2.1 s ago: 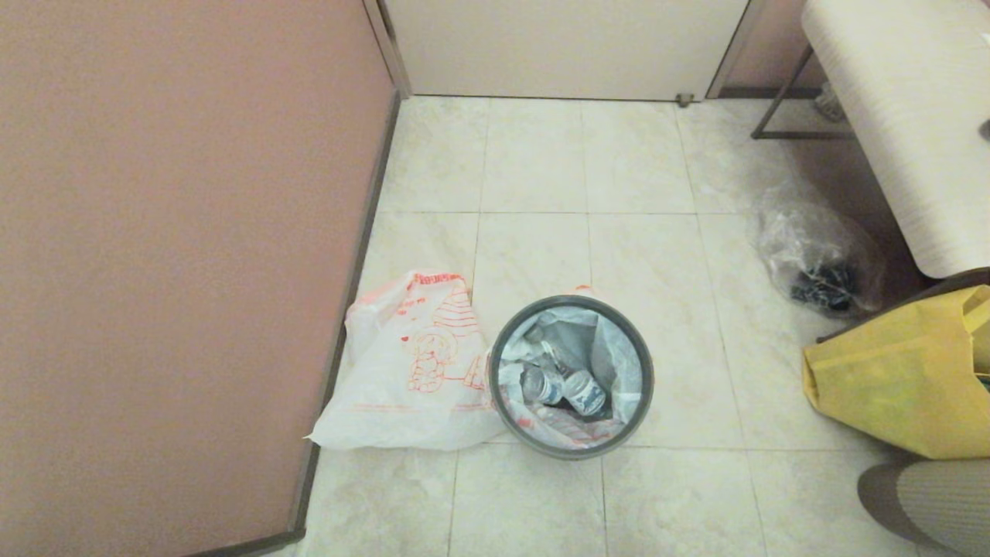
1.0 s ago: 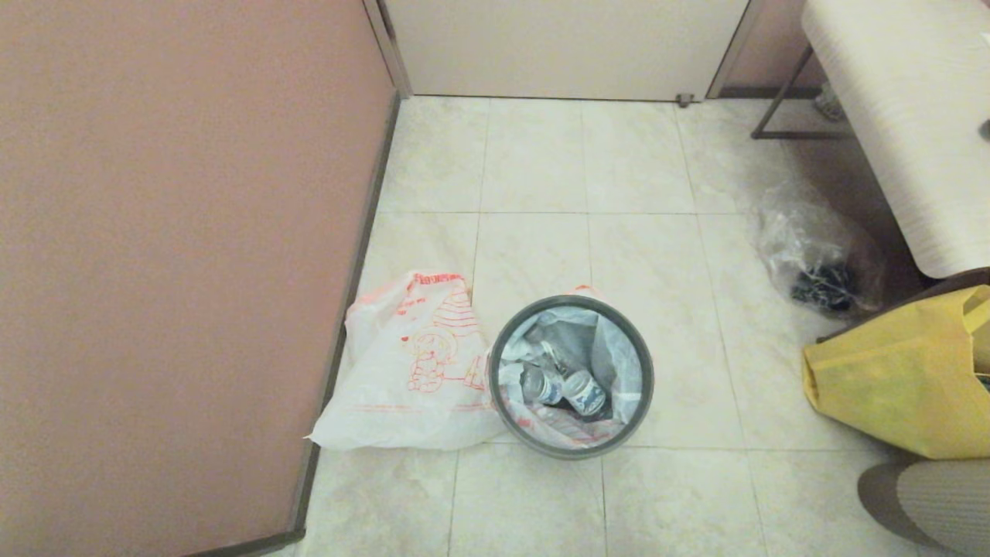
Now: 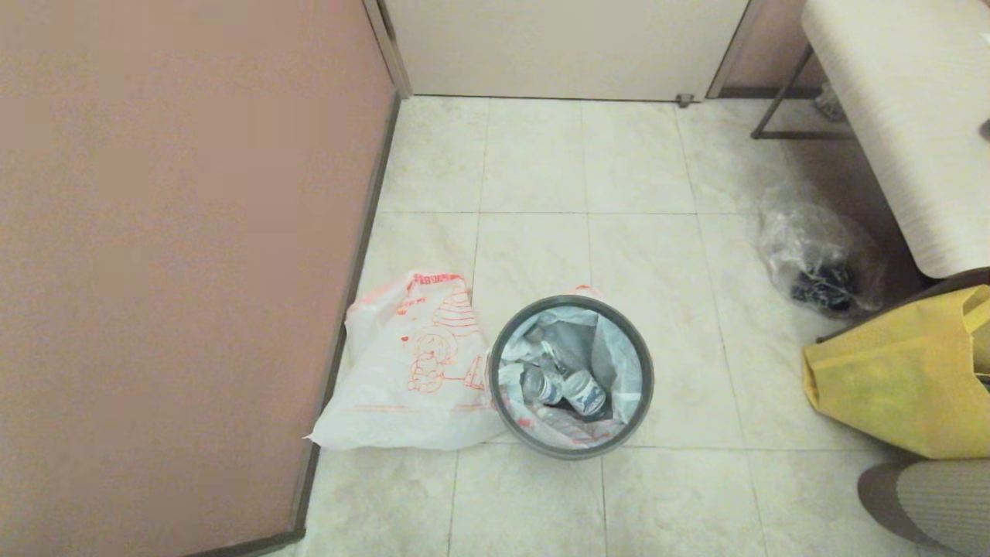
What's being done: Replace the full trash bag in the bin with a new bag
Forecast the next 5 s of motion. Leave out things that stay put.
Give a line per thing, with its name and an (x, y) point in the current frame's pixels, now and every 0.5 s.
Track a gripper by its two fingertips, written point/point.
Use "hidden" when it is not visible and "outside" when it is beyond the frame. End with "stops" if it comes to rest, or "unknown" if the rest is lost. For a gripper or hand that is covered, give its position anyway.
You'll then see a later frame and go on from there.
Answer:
dark plastic bin ring: (571, 376) (571, 376) (571, 376) (571, 376) (571, 376) (571, 376) (571, 376) (573, 376) (577, 377) (592, 380) (649, 413)
robot's right gripper: outside outside outside (864, 267)/(866, 266) (725, 322)/(727, 321) (670, 352)/(696, 347) (636, 362)/(686, 352) (643, 355)/(645, 355) (649, 353)/(651, 353) (675, 352)/(677, 351) (812, 377)/(814, 377)

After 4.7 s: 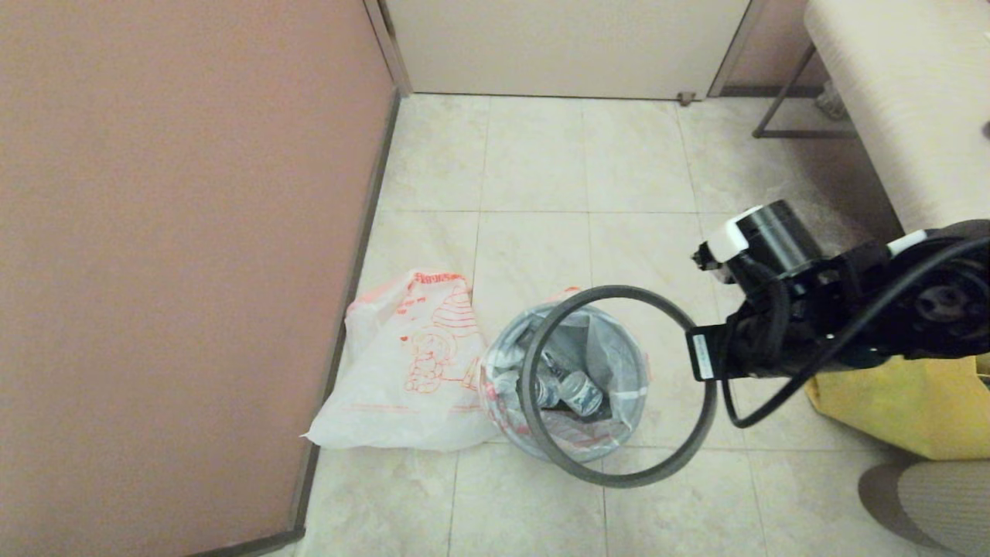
dark plastic bin ring: (619, 385) (678, 437) (786, 489) stops
robot's right gripper: (713, 353)/(715, 353) (901, 413)/(903, 413) (921, 446)/(923, 446) (859, 429)/(861, 429) (773, 395)/(774, 395) (676, 366)/(692, 368) (658, 352)/(689, 355) (649, 371)/(685, 370) (635, 374)/(673, 370) (626, 371)/(669, 364) (620, 376)/(664, 368)

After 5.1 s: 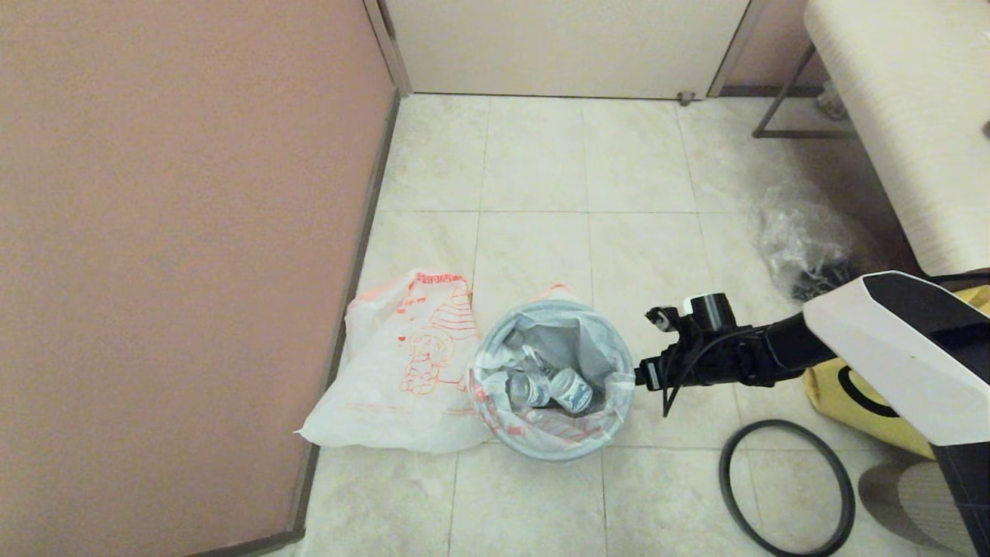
black trash bin: (554, 379) (570, 380) (586, 381) (596, 383) (583, 396) (575, 392) stops
full white trash bag: (552, 378) (571, 376) (589, 375) (599, 378) (583, 396) stops
robot's right gripper: (621, 377)/(664, 368) (634, 369)/(682, 360) (653, 340)/(704, 337) (658, 338)/(710, 336) (652, 348)/(693, 348) (666, 353)/(667, 353) (664, 348)/(665, 348) (668, 342)/(669, 343) (669, 334)/(671, 334) (666, 320)/(667, 320) (671, 317)/(672, 317)

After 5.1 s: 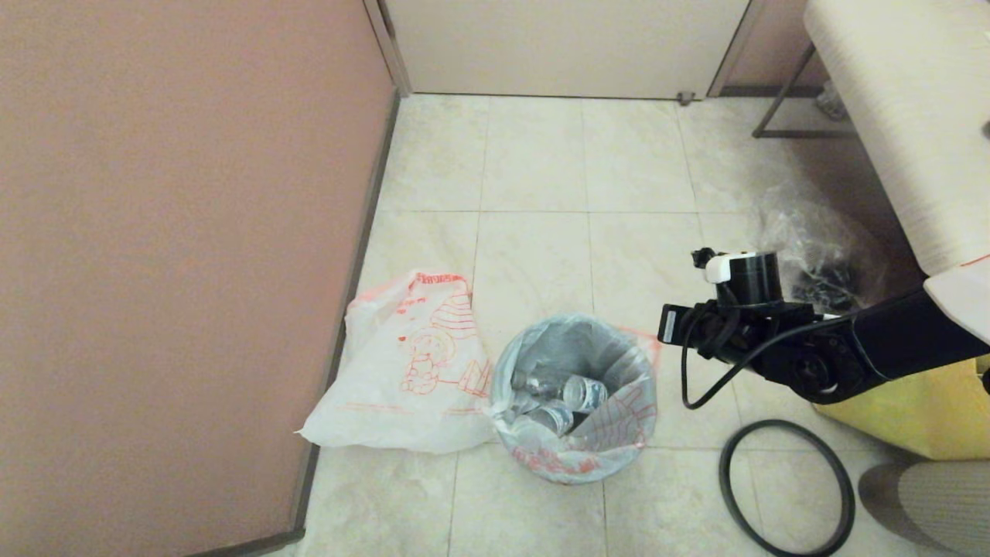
black trash bin: (574, 398) (574, 398) (574, 398) (574, 398) (574, 398) (575, 397) (578, 394) (582, 391) (587, 387) (597, 381) (607, 375)
full white trash bag: (575, 398) (575, 398) (575, 398) (575, 398) (575, 398) (576, 397) (581, 393) (585, 389) (590, 386) (599, 382) (608, 378)
robot's right gripper: (674, 317)/(675, 317) (692, 335)/(693, 336) (688, 321)/(698, 334) (659, 327)/(671, 345) (630, 340)/(641, 359) (639, 349)/(639, 350) (654, 345)/(654, 346) (658, 341)/(658, 342) (634, 353)/(634, 354) (613, 365)/(613, 366) (621, 375)/(622, 376)

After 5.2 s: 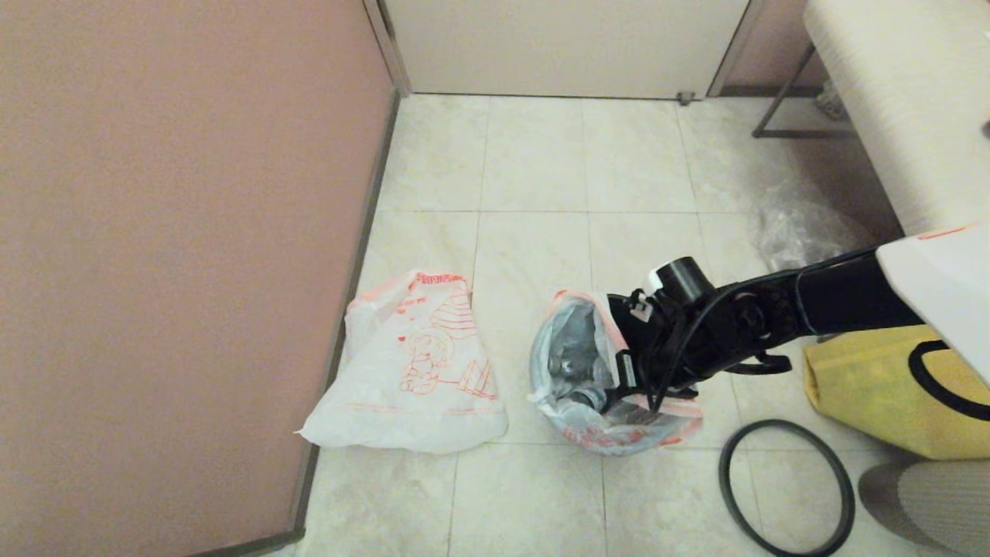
full white trash bag: (611, 376) (607, 377) (606, 379) (652, 305) (756, 192) (879, 174) (783, 232) (795, 277) (800, 282) stops
robot's right gripper: (621, 390)/(622, 390) (615, 391)/(616, 391) (655, 364)/(656, 364) (777, 177)/(778, 177) outside outside (939, 134)/(941, 134) (884, 256)/(885, 256) (866, 297)/(903, 299) (899, 292)/(980, 296) (890, 338)/(944, 341)

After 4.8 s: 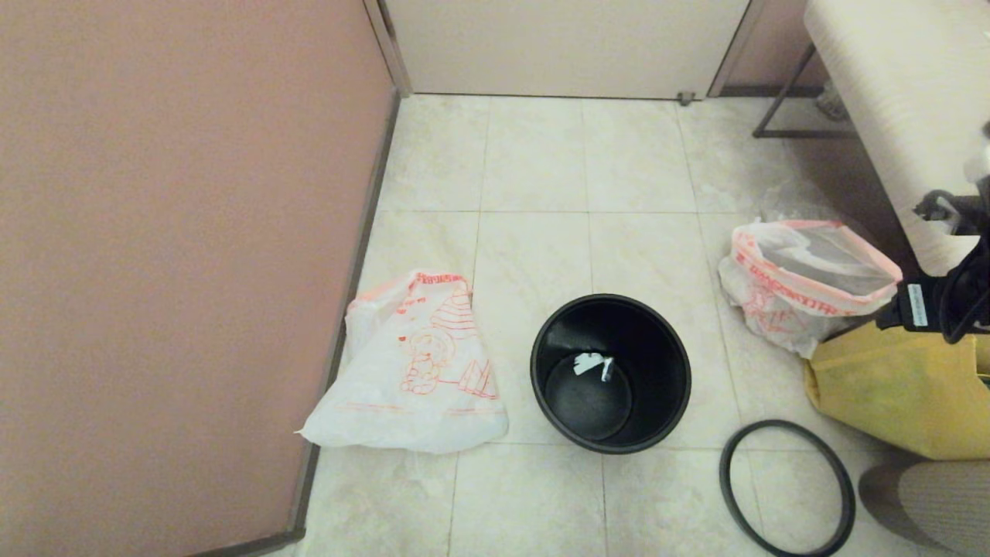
robot's left gripper: outside outside outside outside outside outside outside outside (162, 463)/(163, 465) (342, 435)/(343, 436) (413, 393)/(414, 393)
robot's right gripper: (884, 320)/(957, 323) (969, 386)/(971, 386) outside outside outside stops

